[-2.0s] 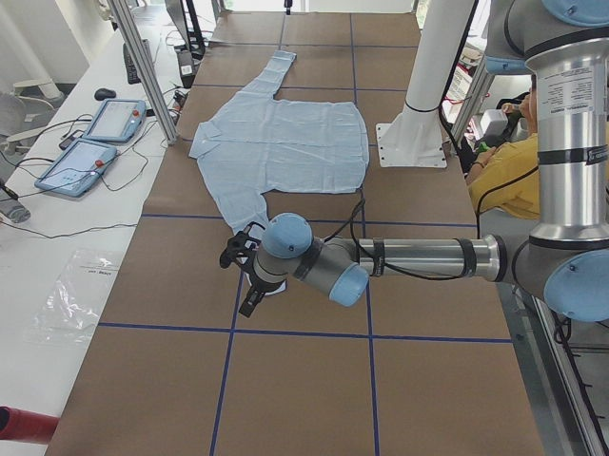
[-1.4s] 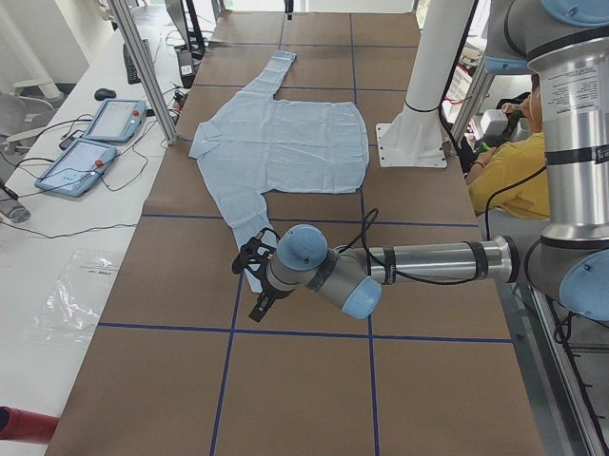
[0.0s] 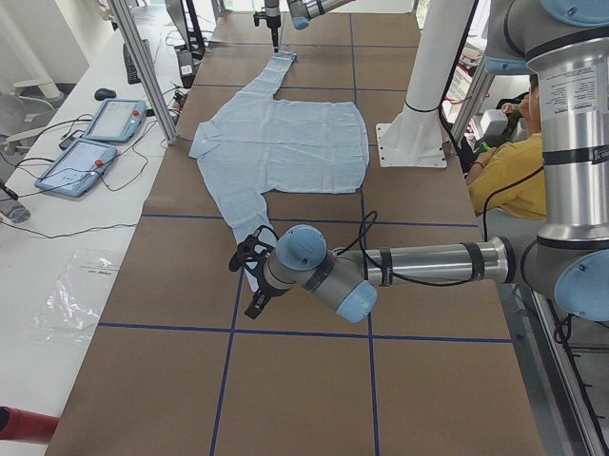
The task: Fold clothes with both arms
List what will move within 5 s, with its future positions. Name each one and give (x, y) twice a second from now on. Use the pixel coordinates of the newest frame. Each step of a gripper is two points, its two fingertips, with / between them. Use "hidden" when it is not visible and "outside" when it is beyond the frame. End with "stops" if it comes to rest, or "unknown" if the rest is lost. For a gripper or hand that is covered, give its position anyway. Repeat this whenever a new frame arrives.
robot's left gripper: (252, 309)/(270, 280) (252, 308)/(270, 279) (252, 307)/(270, 279) (252, 308)/(270, 279) (251, 306)/(269, 277) (247, 302)/(265, 273) (241, 298)/(260, 270) (239, 296)/(258, 268) (237, 294)/(256, 266) (232, 291)/(246, 262) (239, 284)/(247, 258)
robot's right gripper: (277, 53)/(277, 45) (279, 54)/(280, 47) (281, 55)/(282, 49) (281, 55)/(281, 52) (279, 53)/(279, 53) (271, 50)/(271, 50) (263, 68)/(263, 68) (244, 103)/(244, 103) (239, 127)/(239, 127) (240, 140)/(248, 137) (246, 137)/(260, 132)

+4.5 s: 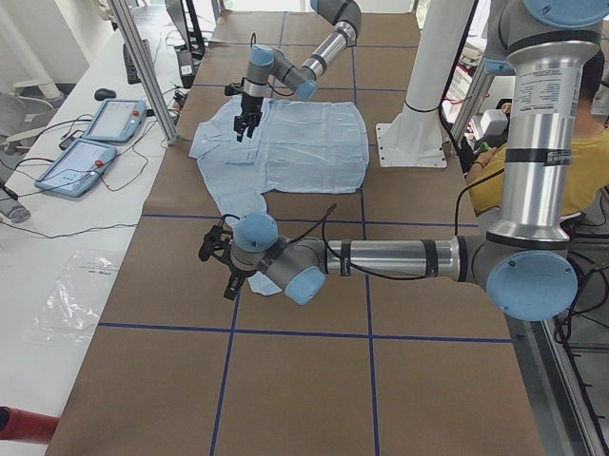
light blue shirt: (276, 159) (276, 159) (276, 159) (276, 159) (276, 158) (276, 155) (276, 153) (277, 150) (278, 148) stops
robot's left gripper: (232, 291)/(246, 262) (239, 284)/(247, 258) (249, 296)/(256, 271) (256, 297)/(262, 276) (260, 296)/(264, 280) (263, 270)/(263, 270) (261, 189)/(261, 189) (271, 126)/(271, 126) (271, 105)/(271, 104) (279, 104)/(276, 86) (289, 117)/(286, 94)
robot's right gripper: (240, 141)/(248, 137) (246, 136)/(260, 132) (249, 133)/(262, 129) (249, 133)/(262, 129) (249, 133)/(262, 129) (249, 131)/(262, 127) (249, 109)/(260, 106) (256, 78)/(264, 74) (265, 67)/(272, 63) (275, 71)/(281, 67) (308, 84)/(314, 79)

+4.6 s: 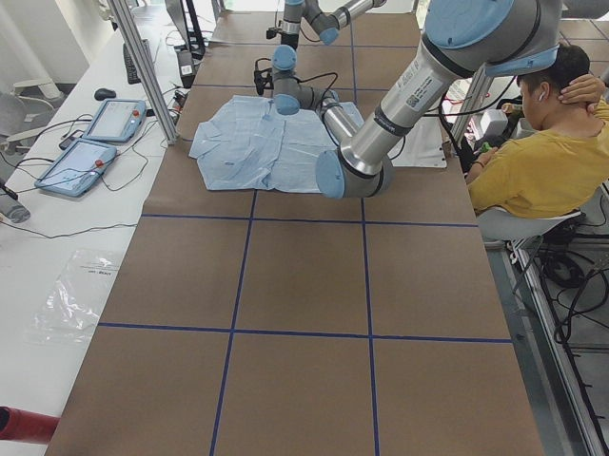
robot's left gripper: (283, 107)/(280, 86) (288, 121)/(285, 98) (279, 135)/(276, 112) (278, 137)/(276, 115) (278, 138)/(276, 115) (277, 137)/(275, 114) (277, 138)/(274, 116) (277, 139)/(275, 116) (277, 138)/(275, 116) (295, 156)/(290, 134) (332, 180)/(327, 161)
robot's right gripper: (282, 76)/(289, 71) (319, 88)/(326, 82) (348, 102)/(356, 95) (353, 105)/(360, 97) (351, 105)/(358, 98) (345, 105)/(352, 99) (344, 107)/(350, 102) (344, 107)/(349, 102) (347, 105)/(347, 105) stops

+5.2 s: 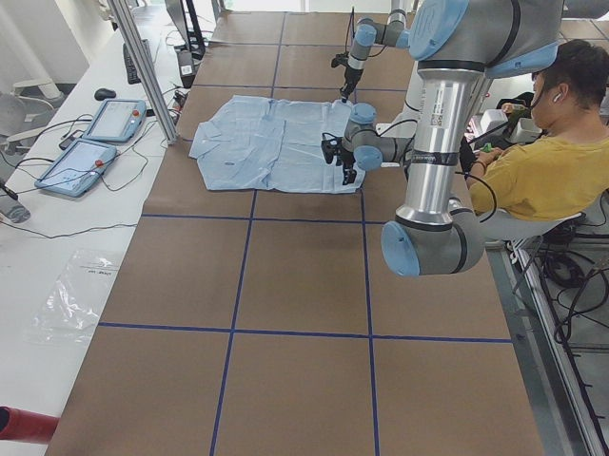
light blue shirt: (280, 145) (280, 145) (280, 145) (280, 145) (280, 143) (285, 139) (292, 136) (284, 139) (276, 142) (271, 142) (266, 142)
robot's left gripper: (343, 184)/(337, 166) (357, 190)/(351, 175) (357, 190)/(352, 177) (354, 184)/(354, 183) (359, 173)/(359, 173) (367, 157)/(367, 157) (378, 144)/(378, 144) (350, 132)/(350, 132) (314, 134)/(314, 134) (279, 148)/(279, 148) (249, 166)/(249, 166)
robot's right gripper: (344, 102)/(344, 102) (344, 102)/(344, 102) (344, 103)/(344, 103) (344, 103)/(344, 103) (344, 99)/(344, 99) (354, 89)/(354, 89) (363, 76)/(363, 76) (343, 70)/(343, 70) (308, 70)/(308, 70) (281, 74)/(281, 74) (265, 83)/(265, 83)

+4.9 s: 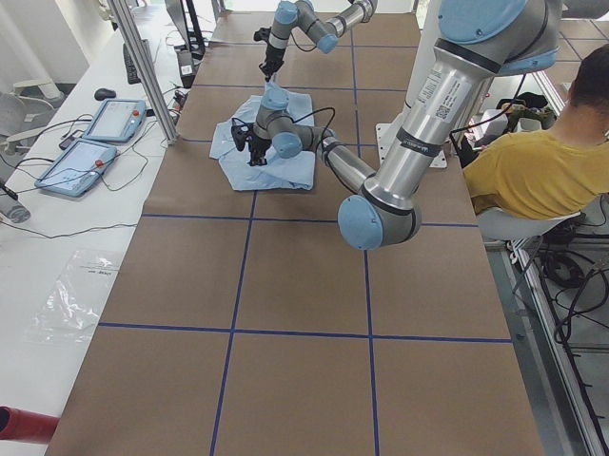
robot's left gripper: (253, 165)/(253, 165) (238, 170)/(238, 170) (232, 177)/(232, 177) (233, 180)/(233, 180) (233, 181)/(233, 180) (233, 179)/(232, 174) stops
robot's right gripper: (268, 80)/(268, 80) (255, 86)/(255, 86) (252, 90)/(252, 90) (252, 93)/(252, 93) (252, 95)/(253, 94) (256, 95)/(267, 90) (285, 89)/(297, 84) (296, 96)/(309, 92) (296, 100)/(307, 96) (301, 99)/(302, 99) (312, 90)/(312, 90)

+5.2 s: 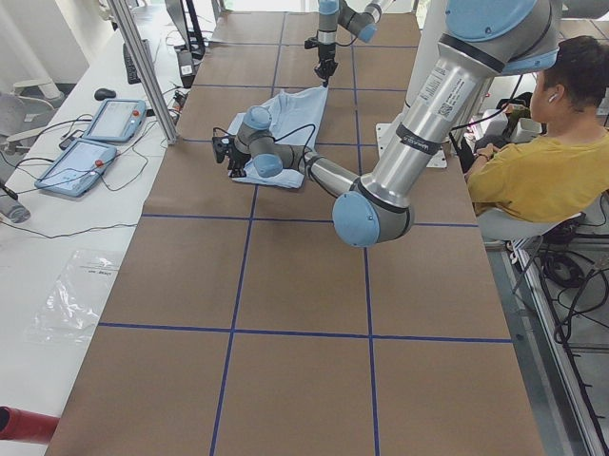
light blue shirt: (278, 138) (300, 133) (323, 128) (339, 124) (338, 124) (334, 126) (326, 129) (318, 132) (310, 136) (300, 141) (294, 144)
robot's left gripper: (232, 176)/(230, 169) (240, 159)/(238, 152) (261, 154)/(258, 145) (293, 159)/(288, 149) (321, 169)/(314, 159) (329, 171)/(323, 163) (320, 164)/(320, 164) (295, 160)/(295, 160) (247, 158)/(247, 158) (232, 164)/(230, 158) (250, 178)/(248, 157)
robot's right gripper: (328, 87)/(328, 87) (384, 83)/(384, 82) (393, 83)/(399, 75) (367, 84)/(379, 74) (310, 82)/(325, 77) (297, 78)/(311, 74) (294, 77)/(309, 73) (292, 75)/(306, 72) (287, 75)/(302, 72) (291, 93)/(303, 89) (317, 119)/(324, 110)

